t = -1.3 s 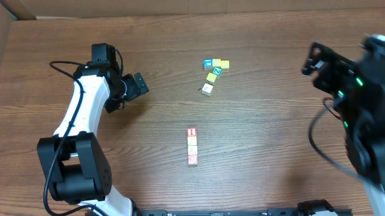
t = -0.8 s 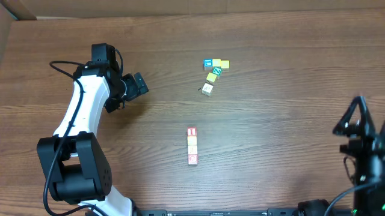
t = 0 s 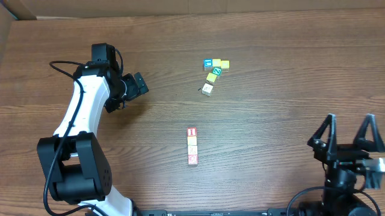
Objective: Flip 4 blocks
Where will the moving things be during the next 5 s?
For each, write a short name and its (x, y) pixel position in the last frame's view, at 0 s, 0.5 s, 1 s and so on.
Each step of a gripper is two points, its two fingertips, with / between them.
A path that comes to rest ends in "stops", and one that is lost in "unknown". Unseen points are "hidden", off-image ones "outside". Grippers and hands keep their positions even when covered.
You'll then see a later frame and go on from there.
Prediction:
robot's left gripper: (122, 104)/(145, 90) (122, 104)/(145, 90) (122, 104)/(145, 90) (122, 104)/(145, 90) (122, 104)/(145, 90) (119, 95)/(145, 81) (82, 97)/(118, 86) (84, 159)/(120, 153) (84, 142)/(119, 140) (76, 124)/(115, 131) (98, 120)/(128, 117)
robot's right gripper: (332, 114)/(369, 115) (299, 115)/(332, 115) (286, 122)/(319, 119) stops

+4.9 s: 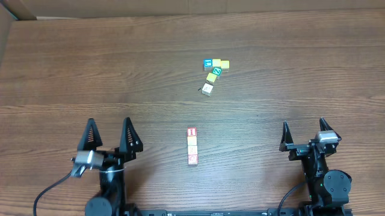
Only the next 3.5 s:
robot's left gripper: (95, 119)/(126, 118) (109, 130)/(137, 124) stops

